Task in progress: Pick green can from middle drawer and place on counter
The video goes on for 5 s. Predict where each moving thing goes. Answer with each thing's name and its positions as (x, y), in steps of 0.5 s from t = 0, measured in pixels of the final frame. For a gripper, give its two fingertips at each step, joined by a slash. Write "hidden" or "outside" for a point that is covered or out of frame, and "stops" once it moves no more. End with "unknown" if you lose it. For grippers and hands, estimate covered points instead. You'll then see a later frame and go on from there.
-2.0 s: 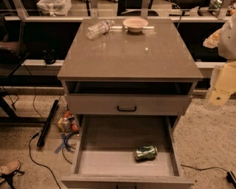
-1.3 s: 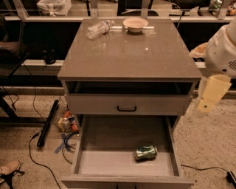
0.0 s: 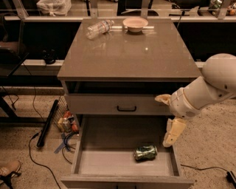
green can: (146, 153) (146, 153) (146, 153) (146, 153) (146, 153) (145, 154) (145, 154) (148, 146) (156, 136) (165, 125) (174, 118)
robot gripper: (166, 146)/(155, 99) (161, 158)/(153, 115) (155, 165)/(149, 126) (150, 169)/(144, 131) (148, 171)/(143, 135) (147, 167)/(144, 140) (146, 164)/(145, 146) (148, 153)/(148, 138) (157, 144)/(156, 129) (167, 134)/(165, 118) (175, 126)/(173, 110)

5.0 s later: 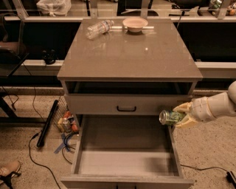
green can: (174, 118) (188, 96) (194, 85) (191, 75) (186, 62) (178, 55) (170, 53) (167, 54) (165, 54) (165, 53) (162, 54)
robot gripper: (175, 126)/(173, 110) (190, 106)/(188, 87) (197, 94)/(194, 75) (193, 84)/(191, 65) (187, 71)/(187, 54) (177, 62)/(180, 47) (167, 59)/(172, 47) (165, 60)/(170, 48) (162, 60)/(167, 48) (162, 62)/(168, 48) (161, 70)/(175, 41)

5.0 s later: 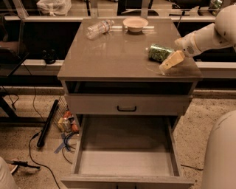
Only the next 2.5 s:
robot gripper: (161, 70)/(175, 41) (162, 68)/(176, 39) (164, 63)/(181, 33) (171, 58)/(188, 18) (175, 55)/(191, 13) (178, 55)/(191, 12)

